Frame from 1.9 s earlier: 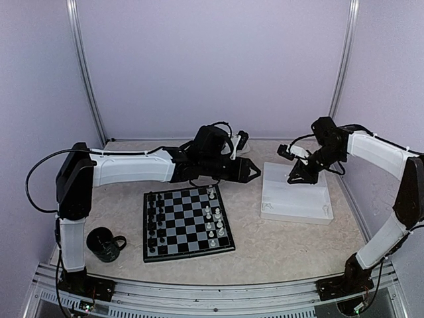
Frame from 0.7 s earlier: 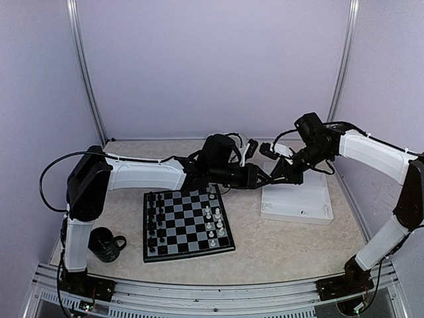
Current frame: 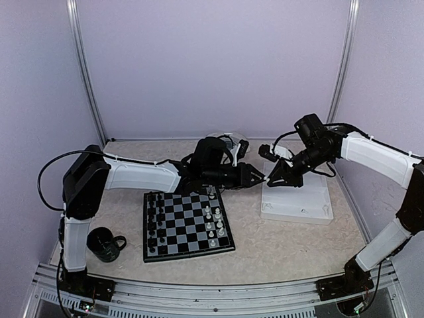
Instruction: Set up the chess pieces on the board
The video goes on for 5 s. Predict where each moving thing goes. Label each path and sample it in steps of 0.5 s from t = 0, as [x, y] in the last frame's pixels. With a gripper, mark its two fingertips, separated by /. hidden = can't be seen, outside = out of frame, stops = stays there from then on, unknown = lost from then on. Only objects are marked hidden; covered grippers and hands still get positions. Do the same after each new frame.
white chess piece: [266, 179] [266, 179] [263, 183] [263, 181] [258, 179] [236, 180] [222, 192] [217, 203] stops
robot's left gripper: [259, 181]/[265, 179] [257, 180]/[265, 178] [260, 176]/[266, 174] [260, 177]/[265, 175] [261, 177]/[264, 177] [242, 176]/[244, 176] [219, 187]/[222, 187] [218, 199]/[220, 199] [218, 202]/[220, 202] stops
robot's right gripper: [268, 185]/[269, 181] [268, 185]/[268, 182] [265, 189]/[265, 186] [264, 186]/[265, 183] [264, 184]/[264, 181] [272, 197]/[274, 183] [273, 202]/[275, 190] [273, 203]/[275, 191] [273, 204]/[275, 192] stops

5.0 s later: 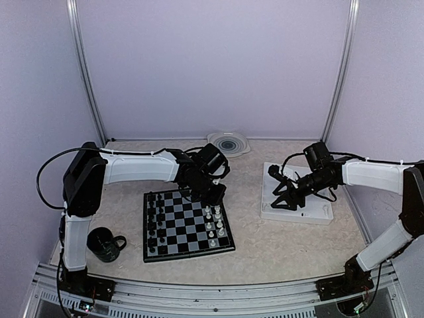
white chess pawn: [270, 207] [270, 207] [270, 207] [270, 207] [270, 207] [268, 207] [272, 206] [270, 190] [264, 186] [260, 183] hidden
robot's left gripper: [218, 202]/[220, 203] [216, 203]/[219, 203] [216, 203]/[219, 204] [213, 201]/[221, 204] [216, 164]/[227, 166] [227, 159]/[238, 161] [232, 154]/[242, 155] [247, 178]/[255, 177] [255, 180]/[261, 178] [256, 182]/[261, 180] [258, 183]/[260, 182]
robot's right gripper: [272, 206]/[274, 194] [272, 207]/[274, 195] [272, 208]/[274, 196] [272, 208]/[274, 196] [274, 204]/[276, 198] [269, 209]/[272, 204] [274, 208]/[274, 207] [274, 188]/[274, 187] [263, 185]/[263, 183] stops

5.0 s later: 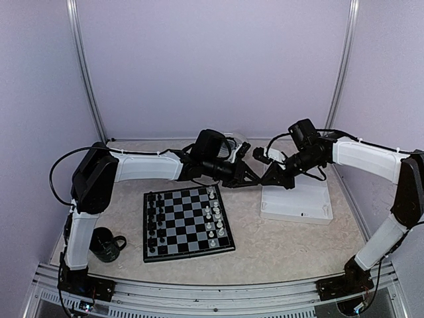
white chess pawn: hidden [257, 169] [261, 153] hidden hidden [256, 142] [220, 176] [206, 189] [202, 200] stops
robot's left gripper: [258, 183]/[260, 182] [252, 170]/[254, 169] [256, 151]/[258, 150] [261, 156]/[263, 155] [263, 155]/[264, 154] [244, 164]/[250, 162] [187, 139]/[197, 138] [174, 157]/[184, 157] [162, 156]/[172, 154] [165, 170]/[175, 169] [193, 193]/[193, 193]
robot's right gripper: [261, 184]/[262, 182] [277, 152]/[278, 149] [270, 155]/[267, 158] [267, 155]/[265, 158] [266, 156]/[265, 157] [260, 145]/[260, 145] [223, 177]/[223, 176] [209, 193]/[209, 191] [203, 206]/[203, 200] [201, 199]/[202, 190] [272, 166]/[275, 159]

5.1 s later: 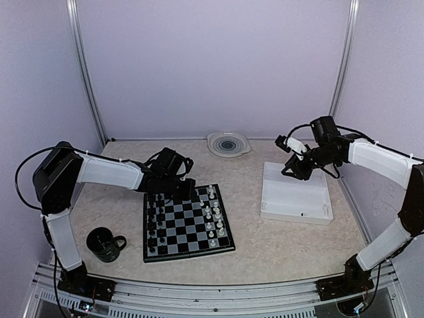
robot's left gripper: [195, 194]/[195, 194] [199, 201]/[199, 201] [202, 204]/[202, 204] [199, 210]/[199, 210] [202, 210]/[202, 210] [202, 207]/[202, 207] [201, 209]/[201, 209] [204, 207]/[204, 207] [201, 205]/[202, 205] [202, 166]/[211, 166] [205, 163]/[214, 163]
robot's right gripper: [282, 173]/[286, 166] [284, 177]/[288, 171] [284, 177]/[288, 171] [284, 177]/[288, 171] [284, 177]/[288, 171] [284, 177]/[288, 171] [283, 177]/[288, 171] [283, 177]/[288, 171] [283, 179]/[287, 172] [277, 202]/[278, 196] [272, 209]/[269, 199]

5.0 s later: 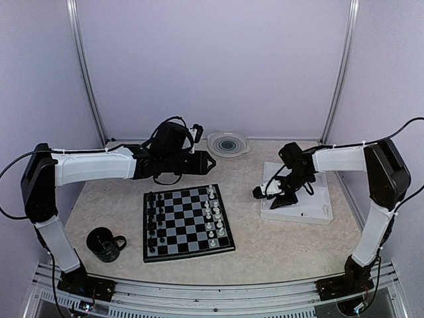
white chess piece: [264, 205] [262, 206] [263, 208] [263, 208] [263, 208] [263, 208] [261, 208] [262, 204] [264, 197] [265, 189] [266, 183]
robot's left gripper: [205, 163]/[214, 163] [201, 168]/[210, 168] [202, 169]/[211, 169] [203, 169]/[212, 168] [204, 169]/[213, 168] [210, 169]/[218, 168] [210, 169]/[219, 168] [211, 169]/[219, 168] [223, 172]/[232, 172] [257, 171]/[267, 174] [257, 181]/[267, 185]
robot's right gripper: [272, 209]/[269, 199] [266, 211]/[262, 202] [269, 212]/[265, 205] [268, 212]/[264, 204] [268, 210]/[266, 206] [270, 209]/[269, 205] [265, 211]/[264, 206] [263, 209]/[263, 207] [272, 192]/[272, 191] [268, 186]/[268, 186] [268, 184]/[268, 184]

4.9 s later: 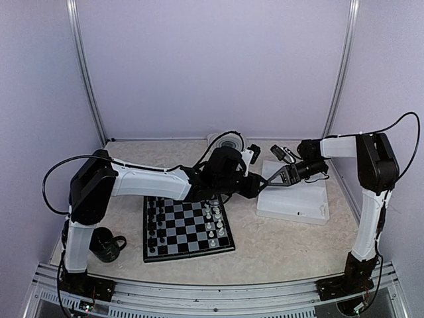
robot's left gripper: [257, 180]/[267, 184] [256, 181]/[263, 183] [257, 181]/[265, 183] [259, 180]/[267, 183] [262, 179]/[268, 181] [260, 183]/[262, 184] [244, 201]/[245, 202] [229, 237]/[231, 239] [225, 240]/[227, 242] stops
robot's right gripper: [268, 184]/[268, 184] [268, 183]/[268, 183] [268, 183]/[268, 183] [268, 183]/[268, 183] [268, 183]/[268, 183] [270, 183]/[269, 184] [279, 190]/[280, 188] [281, 188]/[282, 185] stops

